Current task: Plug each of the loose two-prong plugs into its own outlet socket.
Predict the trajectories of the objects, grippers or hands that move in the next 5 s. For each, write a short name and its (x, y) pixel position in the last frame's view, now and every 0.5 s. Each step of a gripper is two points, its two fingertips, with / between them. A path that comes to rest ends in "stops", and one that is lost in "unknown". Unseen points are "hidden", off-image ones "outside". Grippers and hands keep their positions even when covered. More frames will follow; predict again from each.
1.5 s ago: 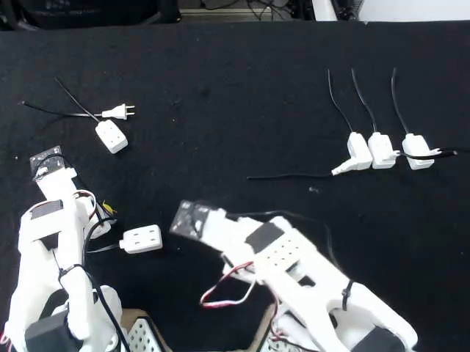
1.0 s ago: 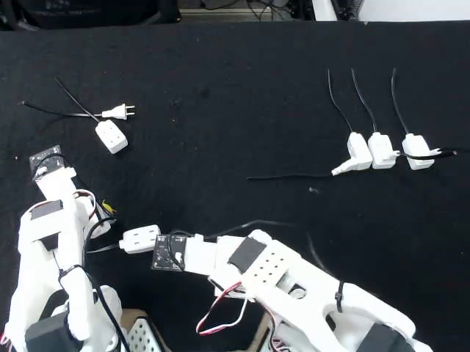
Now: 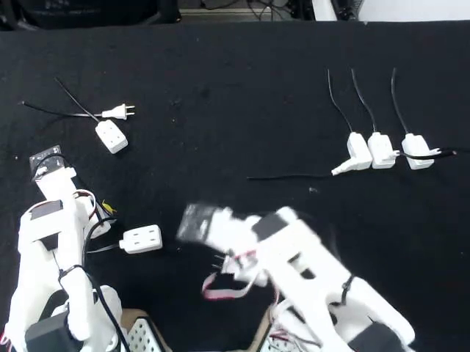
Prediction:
white two-prong plug with black cord: (235, 267) (241, 252) (246, 238) (249, 227) (242, 231) (234, 235) (234, 245) (235, 242) (235, 242) (234, 247) (231, 252)
right gripper: (240, 260)/(236, 274) (245, 246)/(239, 259) (249, 232)/(243, 243) (251, 221)/(245, 232) (244, 225)/(238, 236) (237, 229)/(232, 241) (236, 239)/(230, 250) (237, 236)/(230, 248) (237, 236)/(230, 247) (236, 241)/(229, 252) (233, 246)/(227, 258)

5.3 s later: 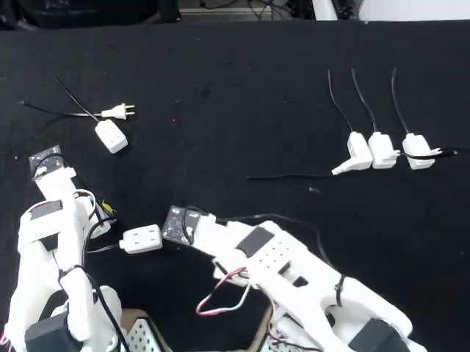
white two-prong plug with black cord: (228, 265) (222, 260) (253, 230) (247, 241) (245, 242) (242, 243) (238, 248) (233, 254) (235, 253) (240, 253) (237, 255)
right gripper: (230, 260)/(225, 271) (225, 254)/(219, 266) (256, 224)/(248, 235) (249, 235)/(242, 246) (247, 236)/(240, 247) (245, 237)/(238, 248) (240, 243)/(234, 254) (236, 248)/(230, 259) stops

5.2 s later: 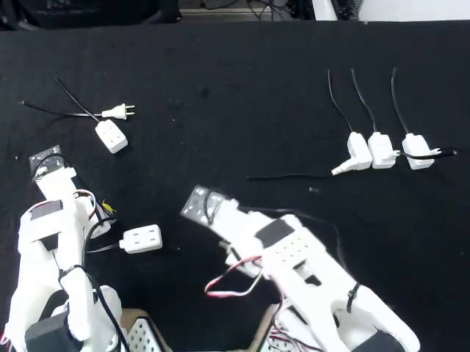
white two-prong plug with black cord: (236, 252) (251, 227) (244, 239) (235, 250) (234, 249) (235, 253) (231, 265) (230, 264) (229, 263) (244, 241) (251, 238)
right gripper: (239, 246)/(233, 257) (255, 223)/(247, 233) (247, 234)/(240, 245) (238, 245)/(231, 256) (237, 244)/(231, 255) (238, 247)/(232, 259) (232, 259)/(226, 271) (231, 258)/(225, 270) (230, 257)/(224, 269) (247, 236)/(240, 247) (253, 233)/(246, 244)

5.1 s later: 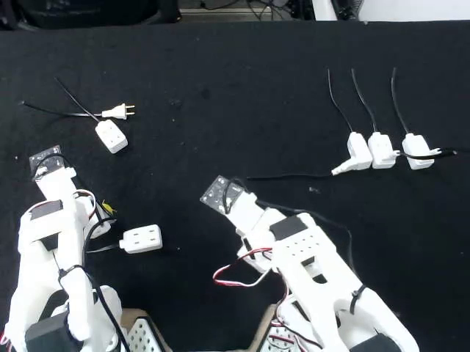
white two-prong plug with black cord: (251, 238) (252, 238) (252, 237) (250, 235) (250, 235) (250, 235) (249, 235) (226, 232) (197, 227) (174, 224) (175, 223)
left gripper: (115, 212)/(105, 218) (115, 212)/(105, 218) (115, 212)/(105, 218) (115, 212)/(105, 218) (115, 212)/(105, 218) (115, 212)/(105, 218) (115, 212)/(105, 218) (121, 200)/(111, 204) (130, 185)/(118, 187) (142, 173)/(128, 174) (164, 180)/(150, 179)
right gripper: (254, 233)/(247, 244) (255, 232)/(247, 243) (255, 231)/(247, 242) (253, 230)/(246, 241) (253, 230)/(245, 241) (253, 230)/(245, 241) (252, 230)/(245, 241) (229, 227)/(222, 238) (201, 222)/(194, 233) (178, 219)/(171, 230) (179, 218)/(172, 229)

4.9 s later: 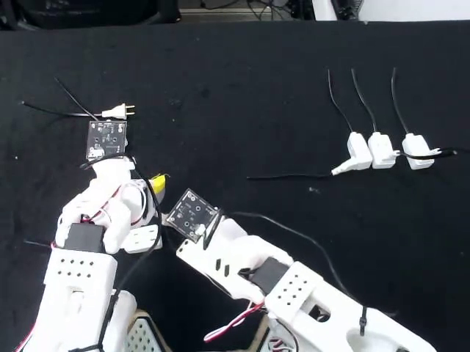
white outlet socket with black cord: (141, 239) (141, 239) (141, 239) (141, 239) (141, 239) (141, 239) (149, 238) (159, 237) (167, 235) (167, 235) (188, 238)
white two-prong plug with black cord: (175, 224) (177, 222) (175, 220) (173, 215) (177, 210) (188, 215) (199, 213) (201, 215) (198, 222) (195, 222) (248, 195)
left gripper: (162, 177)/(148, 177) (170, 191)/(156, 189) (161, 188)/(147, 188) (157, 185)/(143, 186) (149, 191)/(136, 193) (121, 217)/(109, 222) (124, 234)/(113, 238) (130, 236)/(119, 240) (123, 231)/(112, 235) (132, 232)/(120, 236) (169, 239)/(157, 239)
right gripper: (178, 219)/(172, 230) (181, 217)/(174, 228) (179, 215)/(172, 226) (177, 210)/(169, 221) (181, 205)/(173, 216) (191, 210)/(183, 220) (202, 208)/(193, 218) (205, 210)/(196, 220) (203, 218)/(193, 227) (200, 219)/(190, 227) (253, 191)/(242, 199)

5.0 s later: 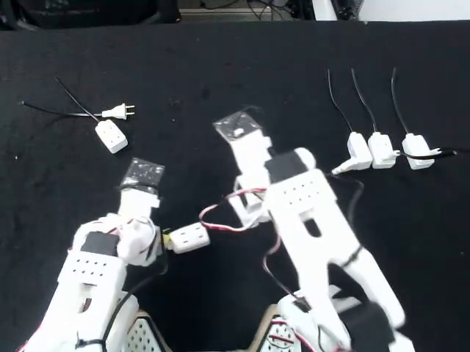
white outlet socket with black cord: (188, 238) (192, 238) (198, 228) (197, 207) (192, 205) stops
white two-prong plug with black cord: (248, 195) (258, 199) (274, 196) (288, 195) (271, 195) (235, 190) (213, 180) (204, 187) (201, 192) (198, 184) (200, 191)
left gripper: (169, 239)/(157, 239) (172, 243)/(161, 241) (195, 245)/(185, 240) (204, 222)/(195, 218) (189, 217)/(179, 214) (152, 233)/(141, 234) (144, 233)/(132, 235) stops
right gripper: (253, 191)/(242, 199) (264, 196)/(253, 203) (279, 193)/(268, 199) (294, 193)/(282, 198) (277, 193)/(265, 199) (240, 187)/(230, 194) (218, 177)/(208, 185) (209, 184)/(199, 192) (206, 188)/(196, 196) (203, 181)/(193, 189) (205, 188)/(195, 196)

